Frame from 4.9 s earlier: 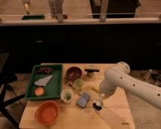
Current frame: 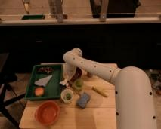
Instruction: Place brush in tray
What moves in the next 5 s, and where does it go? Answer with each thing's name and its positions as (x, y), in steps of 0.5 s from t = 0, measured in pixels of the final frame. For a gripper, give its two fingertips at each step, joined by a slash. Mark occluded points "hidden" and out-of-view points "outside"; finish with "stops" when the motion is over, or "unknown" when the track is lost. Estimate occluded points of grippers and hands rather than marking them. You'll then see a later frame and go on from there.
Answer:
white dish brush with black bristles: (65, 82) (63, 81) (61, 81) (59, 80) (58, 80) (60, 80) (59, 80) (57, 80) (56, 79) (54, 79) (53, 79)
robot's right gripper: (66, 80)/(65, 80) (66, 80)/(65, 79) (64, 79)/(63, 78) (61, 78)/(60, 78) (59, 78)/(58, 78) (61, 78)/(60, 78) (60, 78)/(59, 78) (57, 77)/(57, 77) (56, 76)/(55, 76) (55, 76)/(54, 76) (53, 76)/(52, 76)

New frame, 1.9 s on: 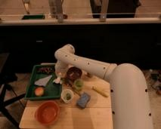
white dish brush with black bristles: (58, 80) (60, 80) (59, 80) (58, 80) (56, 79) (55, 79) (53, 79) (53, 79) (55, 79) (56, 79) (57, 79)
robot's right gripper: (59, 78)/(58, 77) (61, 78)/(60, 78) (60, 78)/(59, 78) (58, 77)/(57, 77) (56, 76)/(55, 76) (55, 76)/(54, 76) (53, 76)/(52, 76) (55, 77)/(54, 77) (56, 77)/(55, 77) (58, 78)/(54, 77) (59, 78)/(55, 78)

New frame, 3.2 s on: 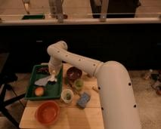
white dish brush with black bristles: (53, 79) (54, 79) (55, 79) (57, 79) (58, 79) (59, 79) (61, 79) (62, 79) (63, 80) (61, 80) (54, 81)
robot's right gripper: (53, 76)/(52, 76) (55, 77)/(54, 77) (57, 77)/(55, 77) (58, 78)/(55, 78) (60, 78)/(56, 78) (61, 78)/(57, 78) (64, 79)/(57, 78) (65, 78)/(59, 77) (65, 78)/(62, 77) (61, 77)/(60, 77) (54, 78)/(53, 78)

